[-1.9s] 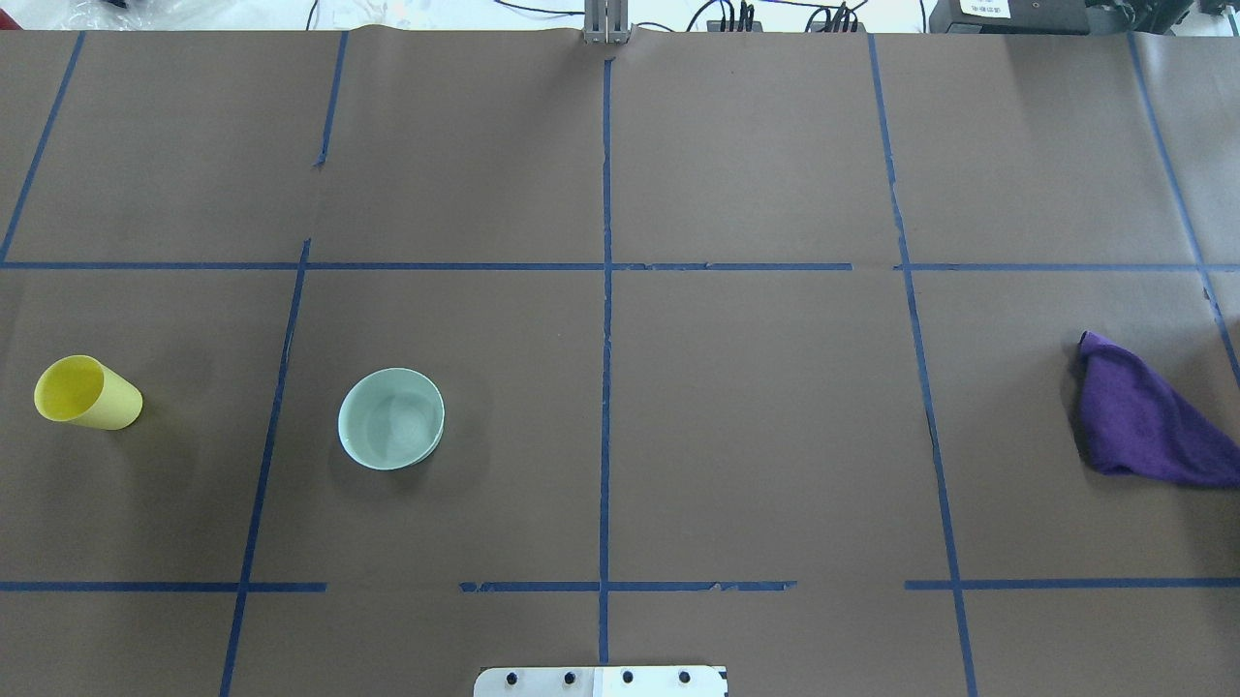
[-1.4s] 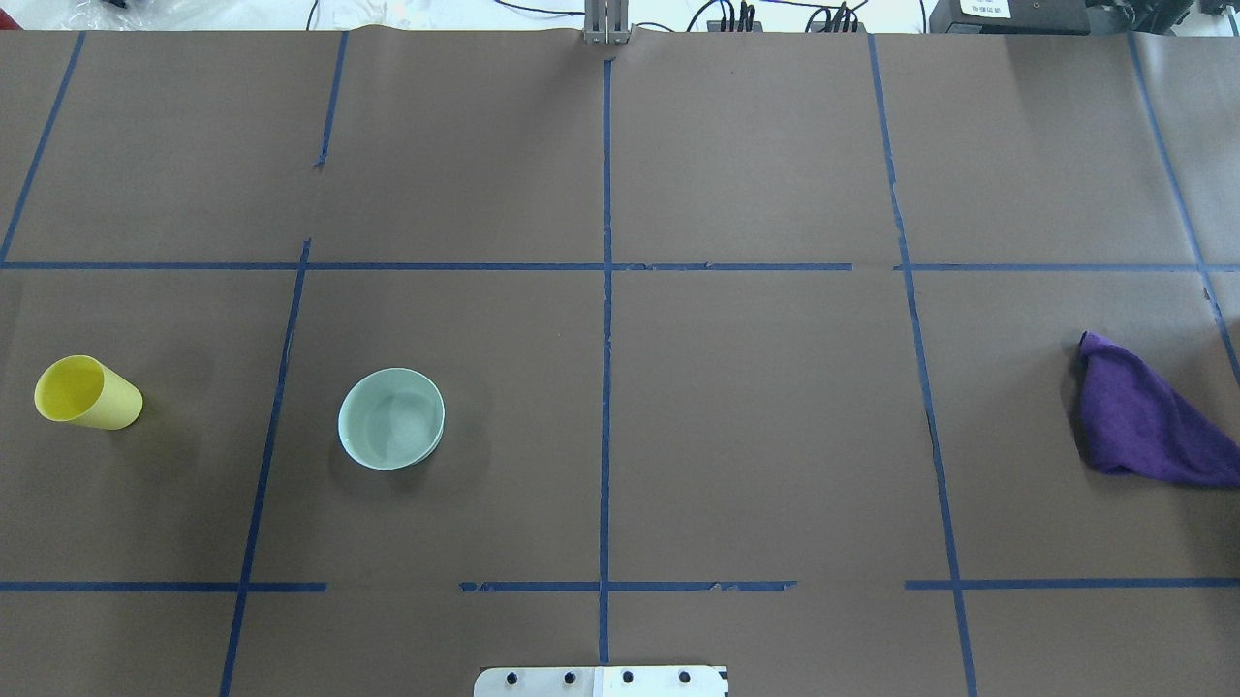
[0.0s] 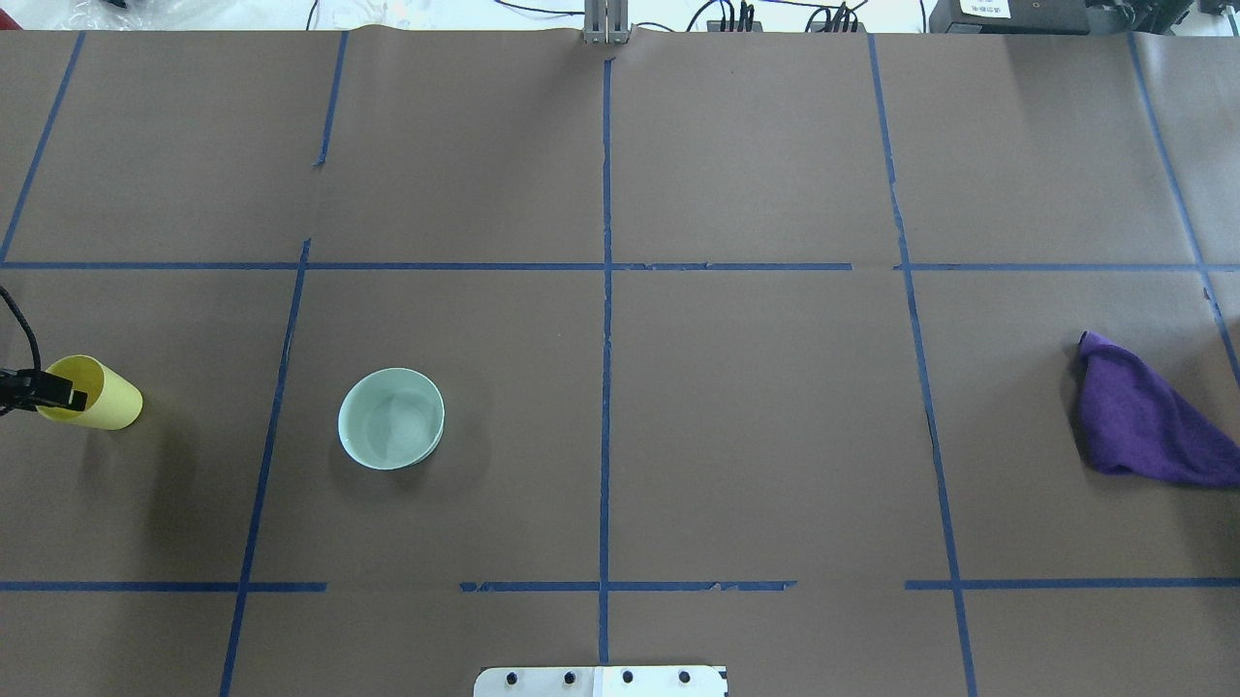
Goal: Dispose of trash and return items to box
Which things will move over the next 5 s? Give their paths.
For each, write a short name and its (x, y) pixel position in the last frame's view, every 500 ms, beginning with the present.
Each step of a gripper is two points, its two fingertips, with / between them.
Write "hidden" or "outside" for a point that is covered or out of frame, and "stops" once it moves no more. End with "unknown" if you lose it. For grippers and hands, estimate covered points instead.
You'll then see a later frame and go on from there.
yellow cup: (87, 393) (91, 393) (64, 366) (0, 268) hidden hidden hidden hidden hidden hidden hidden
robot's left gripper: (32, 402)/(88, 402) (71, 398)/(73, 398) (54, 377)/(57, 377) outside outside outside outside outside outside outside outside
robot's right gripper: outside outside outside outside (1147, 358)/(1215, 359) (1102, 390)/(1168, 387) (1103, 393)/(1148, 391) (1133, 377)/(1136, 377) (1201, 328)/(1205, 328) outside outside

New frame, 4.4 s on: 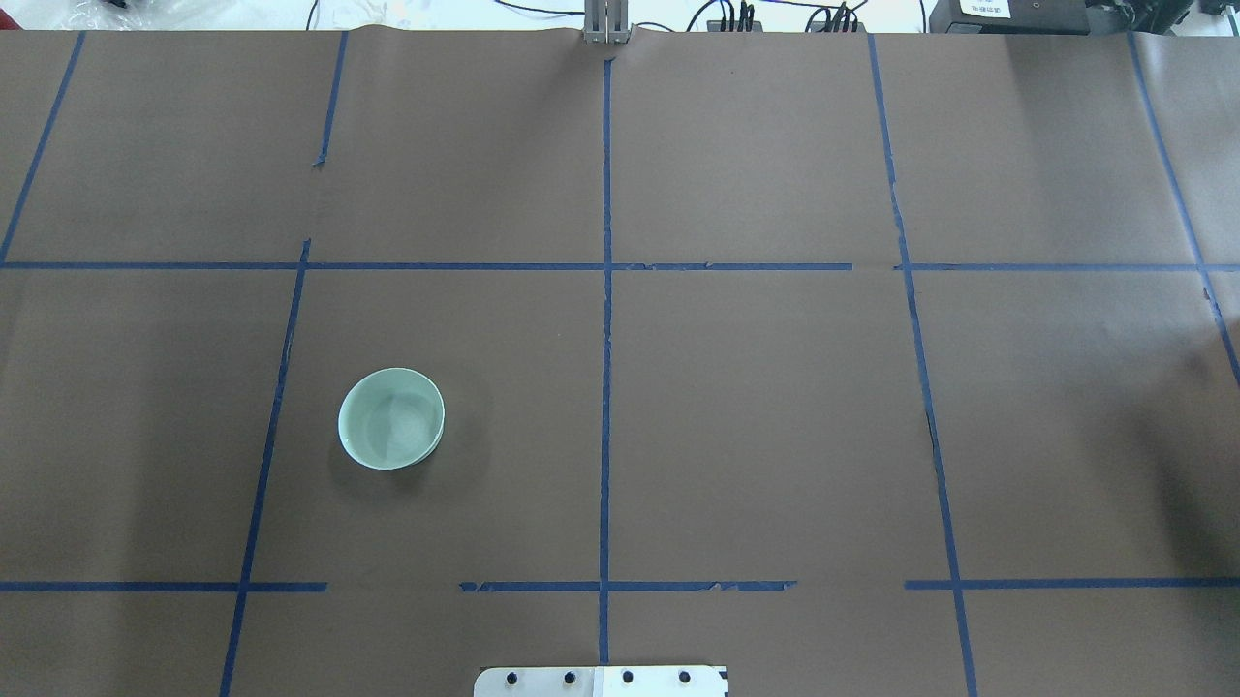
robot's left gripper: outside outside outside outside outside outside outside outside outside/(67, 218) (113, 293)/(187, 287) (246, 347)/(318, 337)

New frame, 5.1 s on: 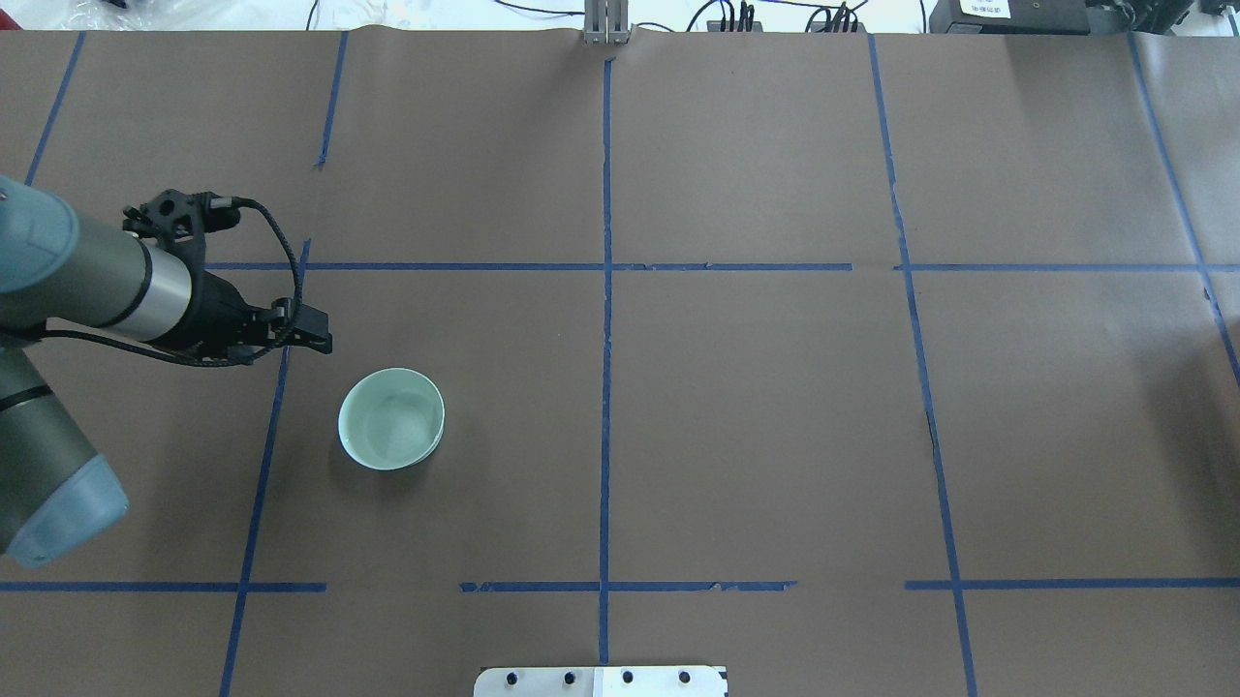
pale green bowl: (391, 418) (391, 418) (395, 418) (398, 414) (360, 355) (260, 272) (99, 217) hidden hidden hidden hidden
robot's left gripper: (256, 354)/(328, 345) (319, 418)/(389, 409) (339, 432)/(388, 425) (363, 426)/(365, 426) (324, 371)/(327, 370) (227, 281)/(230, 280) (61, 206)/(64, 207) outside outside outside outside

